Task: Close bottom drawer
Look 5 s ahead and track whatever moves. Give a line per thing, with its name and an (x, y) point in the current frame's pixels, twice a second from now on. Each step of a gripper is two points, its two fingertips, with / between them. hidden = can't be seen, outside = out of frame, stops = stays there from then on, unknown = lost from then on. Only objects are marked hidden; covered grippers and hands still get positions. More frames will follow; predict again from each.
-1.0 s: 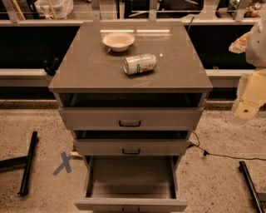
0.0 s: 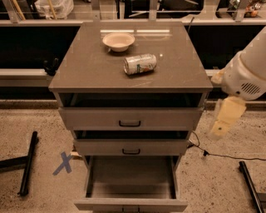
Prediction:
robot gripper with yellow fingers: (214, 138)/(211, 128) (192, 164)/(190, 155) (185, 176)/(182, 168) (183, 184)/(181, 177) (181, 200)/(179, 193) (174, 210)/(171, 207) (171, 211)/(168, 211) (170, 211)/(168, 211) (169, 211)/(167, 211) (168, 211)/(166, 211) (165, 211)/(163, 211)

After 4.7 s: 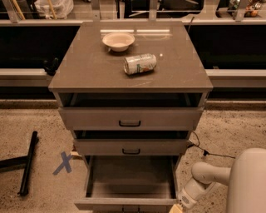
gray drawer with black handle: (131, 182) (131, 182) (131, 182) (131, 180) (131, 174) (131, 172) (131, 167) (131, 162) (131, 158) (131, 155) (131, 154)
robot gripper with yellow fingers: (168, 211)/(166, 211) (163, 211)/(161, 211) (161, 211)/(159, 211) (160, 211)/(159, 211) (160, 211)/(158, 208) (160, 204)/(159, 199) (159, 194)/(160, 188) (157, 185)/(158, 180) (156, 179)/(156, 175) (155, 175)/(155, 171) (154, 172)/(155, 168)

